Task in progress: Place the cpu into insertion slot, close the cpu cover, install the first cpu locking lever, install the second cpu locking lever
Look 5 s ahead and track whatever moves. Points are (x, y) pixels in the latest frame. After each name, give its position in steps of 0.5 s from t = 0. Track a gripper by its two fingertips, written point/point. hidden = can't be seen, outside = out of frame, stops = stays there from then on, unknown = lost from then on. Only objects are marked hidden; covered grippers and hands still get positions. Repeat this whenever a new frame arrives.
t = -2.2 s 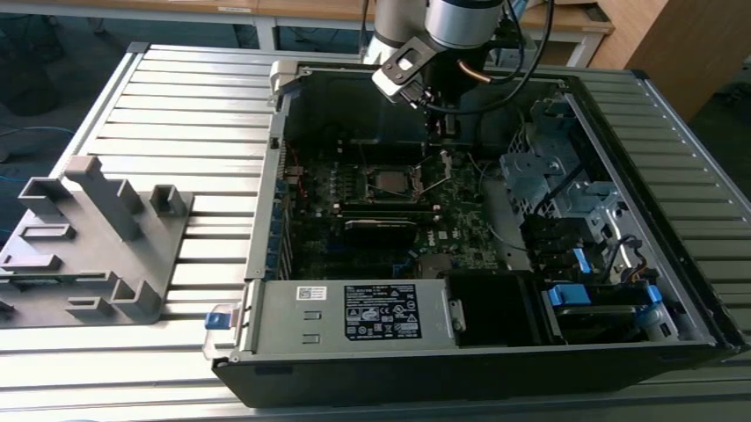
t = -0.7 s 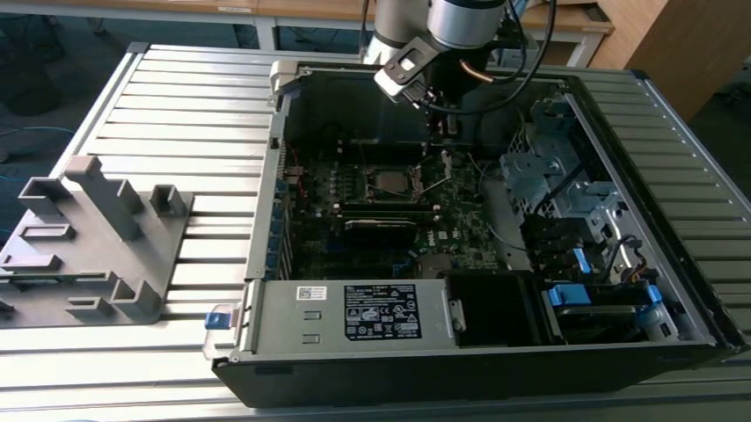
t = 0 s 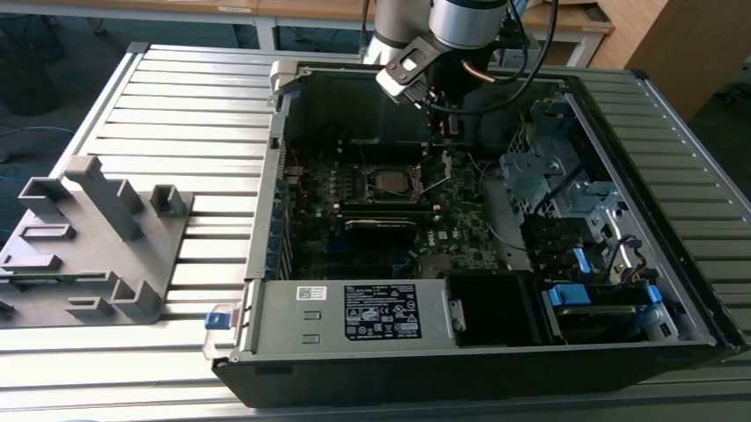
gripper: (435, 154)/(435, 154) (436, 154)/(436, 154) (436, 154)/(436, 154) (438, 154)/(437, 154) (441, 154)/(441, 154) (446, 154)/(446, 154) (450, 154)/(450, 154) (455, 154)/(455, 154) (459, 155)/(459, 155) stops

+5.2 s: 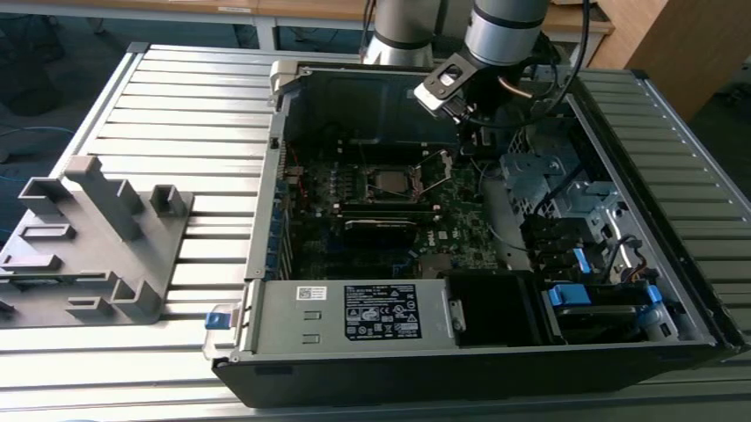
metal CPU socket cover: (433, 172) (432, 172) (432, 171) (431, 171) (431, 170) (431, 170) (425, 168) (419, 167) (413, 165) stops
gripper: (462, 160)/(462, 160) (462, 162)/(462, 162) (462, 162)/(462, 162) (459, 162)/(459, 162) (457, 162)/(457, 162) (457, 162)/(457, 162) (448, 163)/(448, 162) (435, 163)/(435, 163) (423, 164)/(423, 163) stops

